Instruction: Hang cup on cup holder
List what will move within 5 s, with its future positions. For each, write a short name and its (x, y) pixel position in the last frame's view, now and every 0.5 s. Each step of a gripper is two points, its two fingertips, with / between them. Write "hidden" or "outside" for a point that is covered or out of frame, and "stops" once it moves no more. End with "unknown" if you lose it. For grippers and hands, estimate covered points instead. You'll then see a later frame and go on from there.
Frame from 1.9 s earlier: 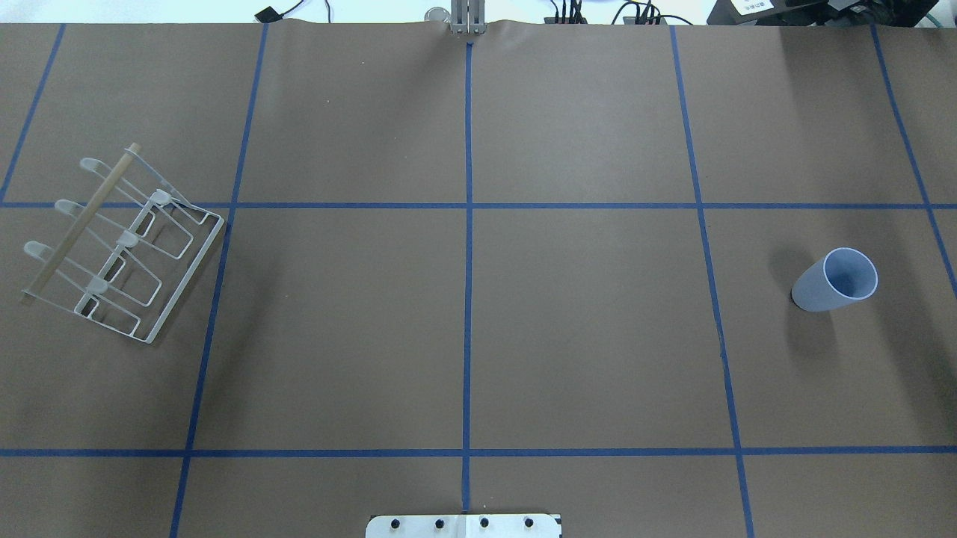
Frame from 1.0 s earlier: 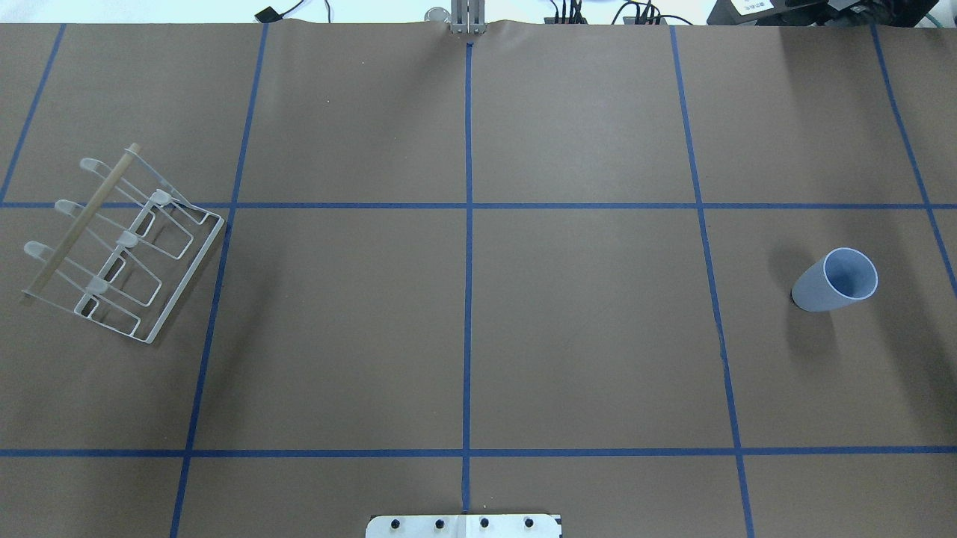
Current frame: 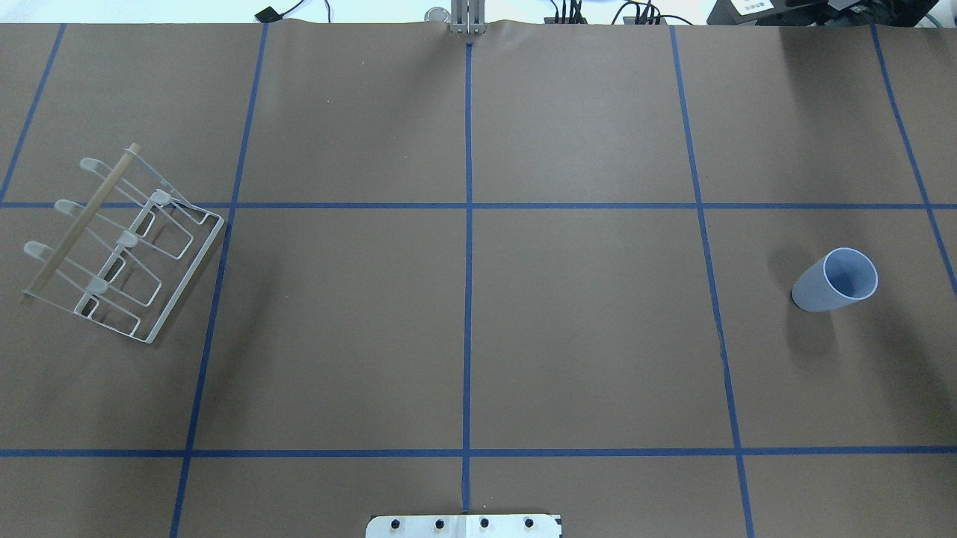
light blue cup: (833, 281) (833, 281) (833, 281) (833, 281) (833, 281) (833, 281) (829, 280) (801, 256) (723, 200) (662, 192) (623, 192)
robot's left gripper: outside outside outside outside outside outside outside outside outside outside/(21, 103) (153, 133)/(184, 96)
robot's right gripper: outside (903, 203)/outside (870, 243)/(923, 236) (857, 260)/(910, 253) (855, 272)/(907, 265) (852, 281)/(894, 275) (862, 281)/(864, 280) (838, 260)/(841, 260) (757, 204)/(759, 204) (691, 201)/(692, 202) (657, 205)/(658, 206)

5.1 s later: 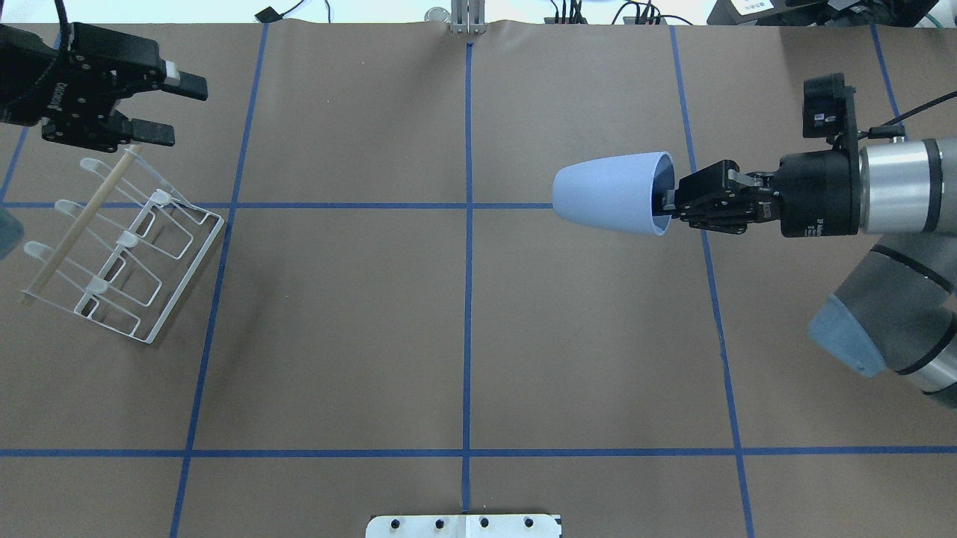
light blue cup: (615, 193) (569, 207) (526, 221) (518, 225) (511, 225) (504, 229) (498, 237) (494, 245) (491, 251) (483, 251) (435, 214)
robot's left gripper: (180, 134)/(209, 93) (306, 152)/(319, 92) (397, 189)/(400, 121) (426, 213)/(432, 146) (436, 224)/(444, 156) (450, 237)/(459, 169) (456, 248)/(467, 182) (462, 245)/(471, 190) (461, 244)/(470, 196) (454, 256)/(464, 208) (400, 203)/(408, 157)
robot's right gripper: (644, 208)/(645, 210) (601, 226)/(601, 227) (549, 242)/(549, 243) (540, 246)/(540, 247) (534, 247)/(533, 248) (527, 250)/(526, 252) (520, 256)/(520, 258) (519, 261)/(518, 263) (532, 251)/(526, 275) (565, 248)/(557, 277) (623, 216)/(622, 236)

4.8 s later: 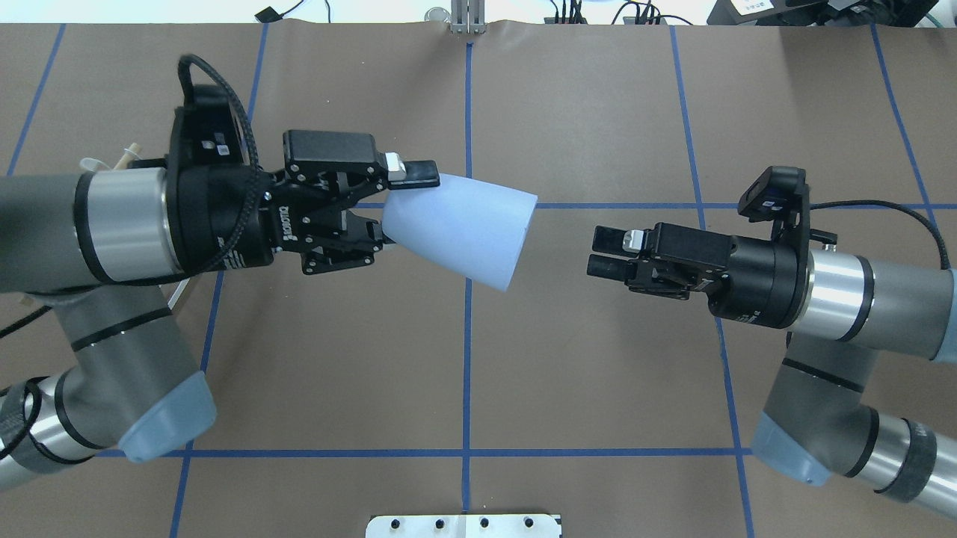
light blue cup: (459, 227) (385, 187) (305, 156) (225, 126) (145, 97) (115, 88) (93, 83) (99, 100) (120, 130) (137, 159) (140, 172)
robot's left gripper: (426, 225)/(435, 177) (352, 178)/(362, 140) (314, 144)/(333, 114) (234, 104)/(259, 81) (110, 73)/(138, 57) (43, 52)/(82, 42) (33, 44)/(78, 36) (63, 73)/(111, 69) (82, 102)/(132, 103) (95, 123)/(145, 126) (100, 137)/(149, 141)
robot's right gripper: (599, 237)/(594, 261) (685, 156)/(695, 167) (762, 71)/(798, 70) (845, 88)/(891, 77) (913, 155)/outside outside outside outside stops

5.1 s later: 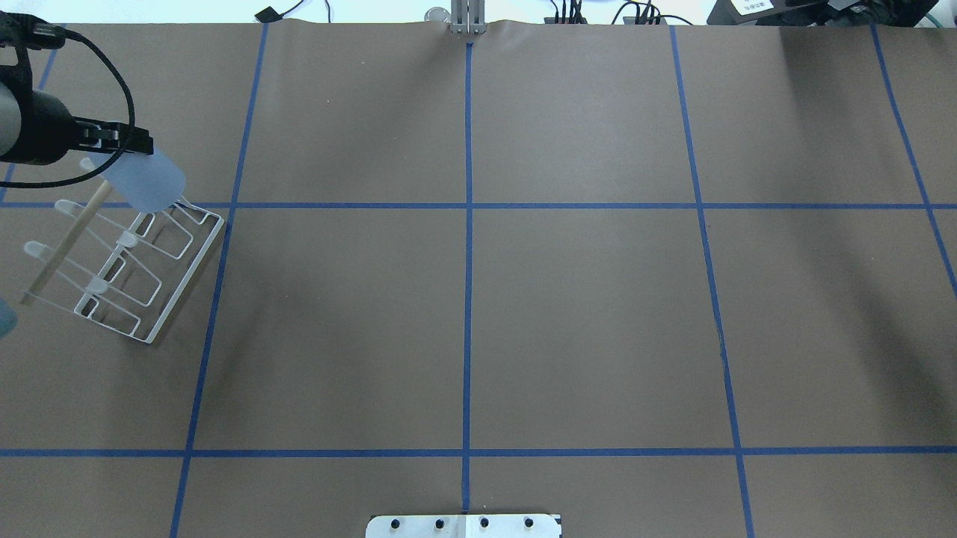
light blue cup: (141, 175) (143, 188) (147, 200) (147, 203) (181, 218) stops
robot's left gripper: (102, 140)/(151, 144) (107, 154)/(156, 159) (112, 166)/(160, 171) (113, 168)/(163, 173) (102, 161)/(167, 168) (68, 153)/(133, 162) outside outside outside outside outside

